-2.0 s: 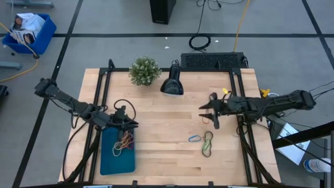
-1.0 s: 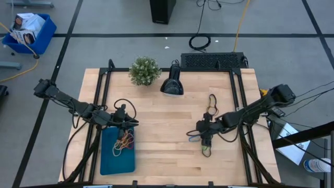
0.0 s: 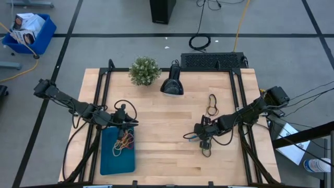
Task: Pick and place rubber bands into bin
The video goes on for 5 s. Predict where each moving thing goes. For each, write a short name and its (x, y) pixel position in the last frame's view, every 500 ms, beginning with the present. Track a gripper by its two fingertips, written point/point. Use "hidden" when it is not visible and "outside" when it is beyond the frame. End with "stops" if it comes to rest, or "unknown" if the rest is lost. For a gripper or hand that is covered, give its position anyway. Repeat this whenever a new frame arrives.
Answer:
blue rubber band: (195, 138) (185, 138) (178, 135) (171, 135) (168, 135) (168, 134) (168, 134) (167, 133) (166, 133) (163, 131) (155, 130)
robot's left gripper: (139, 123)/(139, 125) (139, 123)/(139, 125) (141, 124)/(140, 127) (150, 128)/(149, 133) (158, 128)/(157, 136) (167, 127)/(166, 133) (167, 126)/(167, 132) (167, 130)/(167, 133) (167, 132)/(167, 132) (167, 132)/(167, 133) (158, 128)/(158, 129)
robot's right gripper: (198, 137)/(198, 137) (193, 138)/(193, 138) (178, 129)/(178, 129) (170, 129)/(170, 129) (166, 129)/(166, 129) (165, 128)/(165, 128) (166, 128)/(166, 128) (166, 128)/(166, 128) (166, 128)/(166, 128) (167, 130)/(167, 125) (175, 128)/(175, 122)

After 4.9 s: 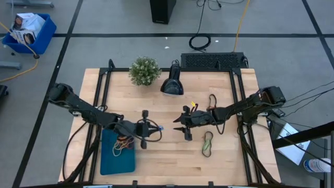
blue rubber band: (159, 128) (142, 134) hidden hidden hidden hidden hidden hidden hidden hidden hidden
robot's left gripper: (162, 129)/(161, 130) (143, 135)/(143, 136) (123, 138)/(123, 138) (122, 137)/(123, 137) (123, 137)/(123, 137) (122, 137)/(123, 139) (115, 142)/(117, 145) (113, 142)/(115, 145) (123, 146)/(124, 150) (133, 149)/(133, 152) (133, 149)/(133, 152)
robot's right gripper: (173, 128)/(173, 122) (175, 128)/(175, 122) (175, 128)/(175, 122) (175, 128)/(175, 122) (175, 128)/(175, 122) (175, 128)/(175, 122) (186, 127)/(186, 121) (203, 126)/(204, 121) (211, 132)/(213, 127) (209, 132)/(210, 128) (210, 133)/(211, 130)

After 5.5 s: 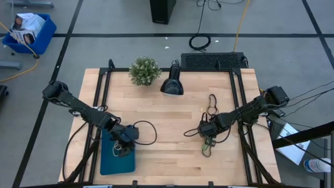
black rubber band: (207, 144) (200, 140) (192, 137) (182, 133) (171, 128) (172, 132) (171, 131) stops
green rubber band: (207, 145) (203, 142) (200, 139) stops
robot's left gripper: (135, 147)/(135, 151) (146, 143)/(145, 148) (153, 136)/(152, 141) (158, 132)/(158, 136) (163, 130)/(162, 135) (169, 128)/(169, 133) (169, 128)/(169, 133) (170, 125)/(170, 130) (171, 124)/(171, 129) (174, 125)/(174, 130) (174, 130)/(174, 130)
robot's right gripper: (209, 133)/(209, 132) (206, 130)/(206, 129) (194, 130)/(194, 130) (180, 127)/(180, 127) (172, 123)/(172, 123) (169, 123)/(169, 123) (169, 123)/(169, 123) stops

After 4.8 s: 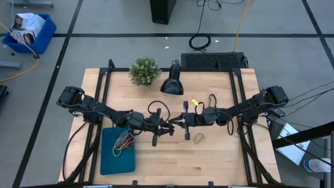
black rubber band: (171, 128) (171, 128) (160, 128) (149, 128) (138, 130) (126, 136) hidden hidden (124, 142) stops
robot's left gripper: (175, 128)/(174, 131) (174, 131)/(174, 131) (174, 133)/(173, 133) (161, 131)/(160, 131) (137, 128)/(137, 128) (124, 133)/(124, 133) (124, 134)/(125, 135) (122, 138)/(123, 140) (126, 139)/(126, 139) (139, 134)/(139, 135) (140, 133)/(140, 135)
robot's right gripper: (169, 120)/(169, 120) (169, 122)/(169, 120) (171, 123)/(171, 116) (181, 123)/(182, 116) (183, 123)/(184, 117) (183, 123)/(184, 117) (183, 123)/(184, 117) (185, 123)/(186, 117) (194, 128)/(194, 122) (199, 136)/(198, 130) (199, 136)/(198, 130)

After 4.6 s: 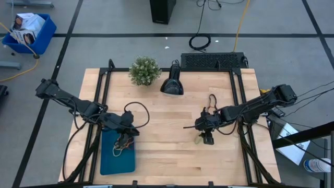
green rubber band: (199, 138) (199, 138) (199, 138) (199, 138) (197, 138) (183, 135) (180, 133) (178, 129) (177, 124) stops
robot's left gripper: (140, 133)/(140, 135) (140, 133)/(140, 135) (140, 133)/(140, 135) (140, 134)/(140, 135) (140, 133)/(140, 134) (143, 130)/(143, 132) (157, 135)/(157, 136) (169, 128)/(169, 135) (171, 121)/(173, 129) (172, 121)/(173, 129) (174, 121)/(176, 128)
robot's right gripper: (199, 136)/(199, 130) (199, 136)/(199, 131) (199, 136)/(199, 131) (202, 135)/(202, 133) (198, 134)/(198, 134) (184, 134)/(184, 134) (178, 127)/(178, 126) (178, 125)/(178, 125) (178, 118)/(178, 118) stops

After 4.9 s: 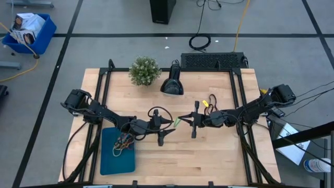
green rubber band: (177, 123) (176, 121) (175, 121) (175, 121) (167, 122) (154, 123) (141, 123) hidden (123, 143) stops
robot's left gripper: (174, 122)/(175, 129) (174, 117)/(176, 124) (176, 123)/(176, 123) (176, 124)/(176, 124) (176, 125)/(176, 125) (167, 126)/(167, 127) (144, 126)/(144, 126) (125, 134)/(125, 135) (123, 135)/(124, 135) stops
robot's right gripper: (178, 117)/(178, 117) (178, 117)/(178, 117) (178, 117)/(178, 117) (178, 118)/(178, 117) (178, 122)/(179, 115) (183, 124)/(183, 117) (189, 127)/(190, 120) stops

